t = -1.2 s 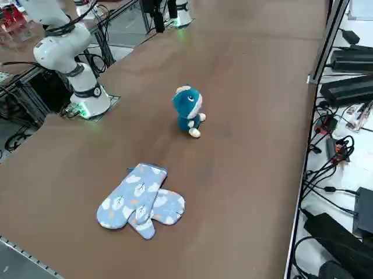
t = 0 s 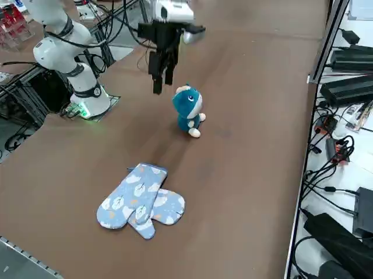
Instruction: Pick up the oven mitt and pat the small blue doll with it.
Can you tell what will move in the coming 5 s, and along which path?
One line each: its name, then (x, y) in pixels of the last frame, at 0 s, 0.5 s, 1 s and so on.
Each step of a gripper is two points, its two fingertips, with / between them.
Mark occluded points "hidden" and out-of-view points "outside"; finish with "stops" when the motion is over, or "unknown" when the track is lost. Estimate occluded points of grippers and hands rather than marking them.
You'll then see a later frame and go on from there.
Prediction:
gripper: (156, 93)/(168, 85) (153, 128)/(166, 119) (156, 153)/(168, 143) (156, 164)/(166, 154) (154, 170)/(163, 162) (151, 173)/(160, 165) (148, 174)/(157, 167) (146, 176)/(155, 169) (145, 176)/(154, 169) stops

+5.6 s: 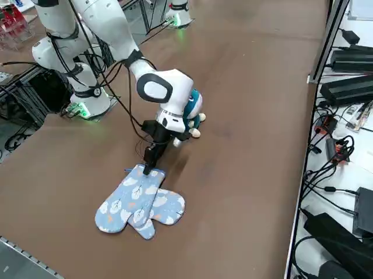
blue patterned oven mitt: (131, 199) (131, 199) (132, 199) (139, 183) (145, 158) (149, 124) (155, 108) (166, 109) (176, 110) (174, 110) (173, 109)
gripper: (146, 174)/(150, 172) (148, 173)/(148, 173) (150, 171)/(150, 171) (150, 156)/(151, 155) (150, 124)/(150, 124) (153, 91)/(153, 90) (149, 82)/(149, 82) (159, 78)/(160, 78) (173, 86)/(173, 86) (187, 82)/(188, 82) (183, 87)/(184, 86)

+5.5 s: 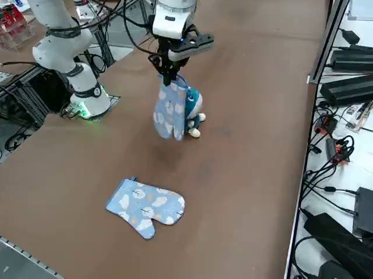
blue patterned oven mitt: (171, 109) (178, 104) (180, 103) (178, 106) (177, 109) (177, 106) (182, 104) (190, 104) (166, 137) (142, 170) (118, 203)
gripper: (168, 83)/(169, 83) (171, 78)/(171, 78) (183, 84)/(184, 84) (189, 85)/(189, 84) (174, 83)/(174, 83) (169, 80)/(169, 80) (183, 79)/(183, 78) (188, 83)/(189, 83) (170, 104)/(171, 104) (140, 133)/(141, 133) (102, 179)/(103, 178)

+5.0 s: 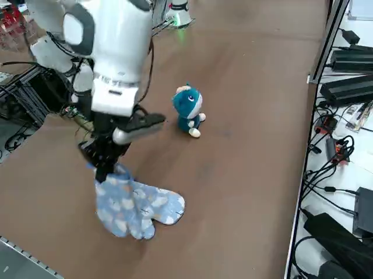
blue patterned oven mitt: (118, 203) (118, 208) (117, 212) (123, 208) (128, 204) (131, 203) stops
gripper: (102, 179)/(103, 178) (93, 197)/(94, 196) (109, 194)/(109, 194) (124, 185)/(124, 185) (136, 178)/(137, 177) (143, 172)/(143, 171) (142, 174)/(147, 166) (164, 154)/(172, 141) (180, 106)/(190, 92) (181, 63)/(192, 48) (178, 43)/(189, 29)

